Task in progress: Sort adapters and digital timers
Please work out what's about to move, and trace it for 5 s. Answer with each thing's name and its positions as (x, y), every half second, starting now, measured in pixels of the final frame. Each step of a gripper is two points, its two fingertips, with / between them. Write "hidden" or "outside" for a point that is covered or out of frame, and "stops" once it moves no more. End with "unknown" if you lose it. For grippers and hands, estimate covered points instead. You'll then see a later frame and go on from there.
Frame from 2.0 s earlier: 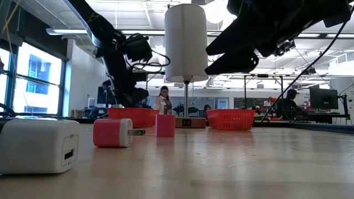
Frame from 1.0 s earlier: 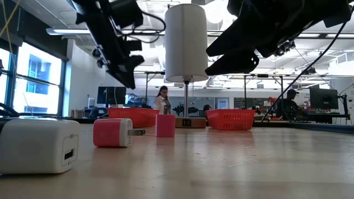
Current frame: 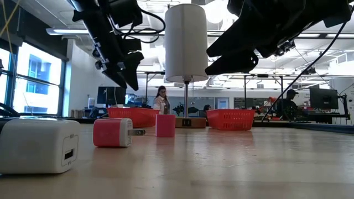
robot's left gripper: (126, 86)/(136, 88) (130, 63)/(136, 61) (106, 58)/(101, 50) (89, 83)/(68, 75) (83, 97)/(59, 87) (75, 118)/(49, 116) (69, 140)/(40, 149) (73, 138)/(44, 146) (83, 146)/(54, 157) (94, 158)/(63, 172) (88, 163)/(51, 178)

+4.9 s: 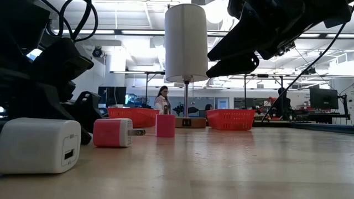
pink and white plug adapter: (113, 133) (113, 133) (113, 133) (113, 133) (113, 133) (114, 133) (116, 132) (124, 131) (128, 130) (127, 131) (125, 126)
robot's left gripper: (89, 162)/(54, 178) (82, 165)/(40, 180) (84, 164)/(40, 180) (95, 170)/(53, 187) (108, 167)/(74, 181) (118, 165)/(89, 180) (129, 164)/(109, 177) (127, 165)/(115, 173) (123, 168)/(115, 173) (128, 155)/(120, 159) (127, 146)/(119, 151)
robot's right gripper: (208, 59)/(207, 75) (208, 59)/(207, 75) (207, 59)/(207, 75) (208, 59)/(207, 75) (208, 59)/(207, 75) (208, 59)/(207, 75) (208, 59)/(207, 75) (208, 59)/(207, 76) (208, 59)/(207, 76) (208, 57)/(208, 76) (210, 53)/(210, 80)

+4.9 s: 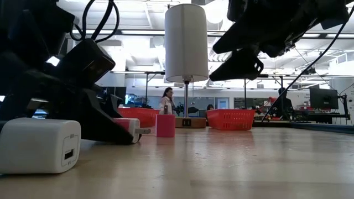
pink and white plug adapter: (122, 131) (134, 105) (146, 80) (158, 60) (168, 59) (176, 53) (180, 48) (181, 46) (183, 39) hidden hidden
robot's left gripper: (127, 149)/(119, 154) (129, 130)/(122, 137) (156, 85)/(153, 93) (171, 61)/(171, 69) (181, 62)/(181, 70) (185, 59)/(186, 67) (184, 57)/(185, 64) (183, 61)/(183, 71) (170, 53)/(171, 65) (166, 7)/(167, 19) outside
robot's right gripper: (213, 53)/(210, 79) (202, 79)/(208, 108) (175, 71)/(184, 104) (167, 49)/(176, 84) (166, 31)/(170, 70) (169, 38)/(170, 65) (169, 44)/(170, 58) (169, 42)/(170, 57) (170, 40)/(170, 55) outside/(170, 8) outside

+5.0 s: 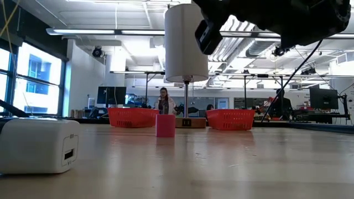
pink and white plug adapter: hidden hidden hidden hidden (163, 15) (173, 34) (183, 53) (188, 50) (193, 47) (197, 47) (200, 47)
robot's left gripper: outside outside outside outside (160, 9)/outside (172, 52)/(174, 45) (178, 59)/(181, 52) (187, 50)/(189, 43) (190, 51)/(192, 45) (196, 50)/(198, 43) (197, 53)/(199, 46)
robot's right gripper: outside outside outside (194, 3)/(179, 30) (209, 24)/(200, 41) (202, 23)/(198, 39) (203, 27)/(197, 45) (196, 34)/(193, 56) (198, 47)/(195, 64) (199, 48)/(196, 65) (198, 52)/(196, 64)

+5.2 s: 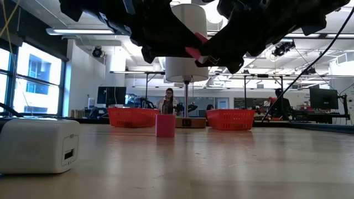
pink and white plug adapter: (200, 48) (200, 48) (200, 47) (203, 53) (224, 84) (240, 108) (251, 79) (247, 85) (232, 85) (222, 102) hidden
robot's left gripper: (196, 54)/(199, 46) (197, 53)/(199, 45) (197, 53)/(200, 45) (196, 56)/(202, 40) (196, 56)/(202, 39) (190, 63)/(194, 47) (188, 66)/(191, 51) (187, 67)/(191, 53) (187, 67)/(191, 53) (183, 73)/(186, 61) (182, 74)/(185, 62)
robot's right gripper: (199, 54)/(197, 62) (199, 54)/(197, 62) (200, 54)/(197, 62) (203, 59)/(200, 67) (228, 97)/(226, 102) (245, 116)/(245, 117) (255, 86)/(258, 87) (251, 91)/(256, 91) (235, 88)/(239, 88) (227, 110)/(231, 109) (225, 115)/(233, 113)

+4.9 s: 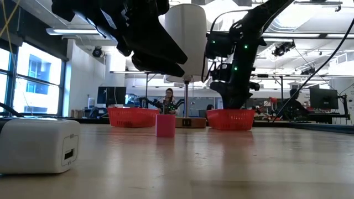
robot's left gripper: (182, 74)/(185, 62) (180, 76)/(183, 64) (178, 79)/(179, 66) (168, 86)/(166, 72) (158, 94)/(153, 82) (140, 100)/(125, 88) (93, 133)/(61, 140) (96, 147)/(67, 154) (94, 141)/(61, 145) (122, 145)/(110, 155) (138, 140)/(136, 147)
robot's right gripper: (227, 115)/(234, 114) (219, 110)/(226, 109) (218, 84)/(224, 87) (246, 78)/(249, 83) (293, 82)/(289, 85) (291, 78)/(286, 81) (279, 69)/(274, 74) (269, 61)/(265, 68) (263, 60)/(260, 66) (256, 60)/(254, 65) (247, 86)/(245, 87)

